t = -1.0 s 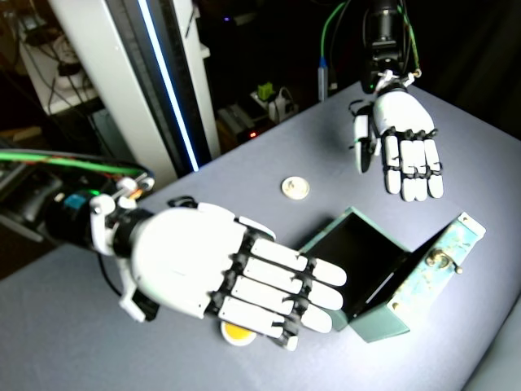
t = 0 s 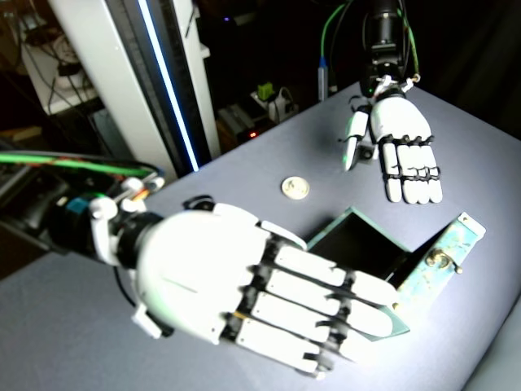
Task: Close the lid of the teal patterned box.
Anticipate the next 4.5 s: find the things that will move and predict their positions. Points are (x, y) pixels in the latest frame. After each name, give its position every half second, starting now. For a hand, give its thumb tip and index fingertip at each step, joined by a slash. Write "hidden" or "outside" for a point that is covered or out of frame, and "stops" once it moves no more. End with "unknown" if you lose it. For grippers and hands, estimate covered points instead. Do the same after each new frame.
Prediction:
teal patterned box: (388, 275) (388, 275) (388, 275) (388, 275) (388, 275) (382, 269) (373, 262) (368, 260) (364, 259) (363, 260)
left white robot hand: (306, 248)/(396, 297) (335, 257)/(447, 316) (364, 266)/(482, 332) (373, 261)/(475, 319) (369, 265)/(470, 326) (366, 269)/(428, 319) (352, 238)/(410, 279) (332, 232)/(389, 266) (310, 218)/(370, 249) (291, 208)/(357, 246)
right white robot hand: (348, 169)/(395, 201) (347, 173)/(390, 205) (347, 178)/(383, 210) (339, 178)/(378, 213) (341, 179)/(378, 213) (343, 181)/(380, 213) (344, 183)/(378, 214) (341, 184)/(377, 213) (336, 181)/(373, 209) (330, 175)/(363, 206)

